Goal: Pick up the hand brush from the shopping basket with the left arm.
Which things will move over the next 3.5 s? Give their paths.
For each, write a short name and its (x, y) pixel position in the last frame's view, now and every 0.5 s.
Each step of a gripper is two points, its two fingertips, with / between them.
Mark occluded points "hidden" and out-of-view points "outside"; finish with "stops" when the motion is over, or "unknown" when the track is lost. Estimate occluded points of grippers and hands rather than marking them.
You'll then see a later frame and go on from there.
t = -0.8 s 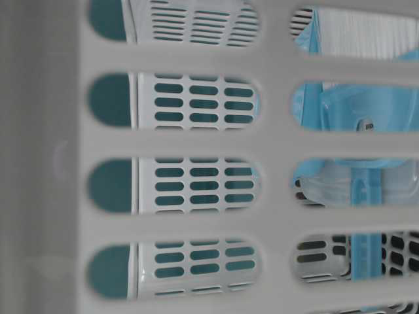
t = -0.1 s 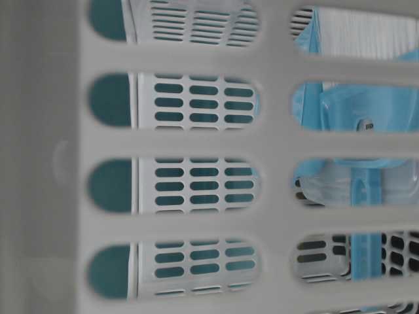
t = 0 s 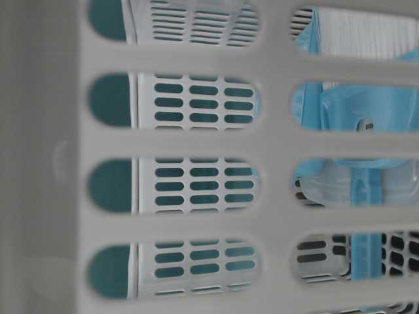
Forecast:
blue hand brush: (368, 121) (368, 121) (368, 121) (368, 121) (368, 121) (342, 119) (219, 108) hidden
left gripper: outside outside (266, 252)/(249, 229) (336, 259)/(304, 246) (387, 264)/(348, 259) (349, 261)/(324, 261) (206, 258)/(183, 258) outside

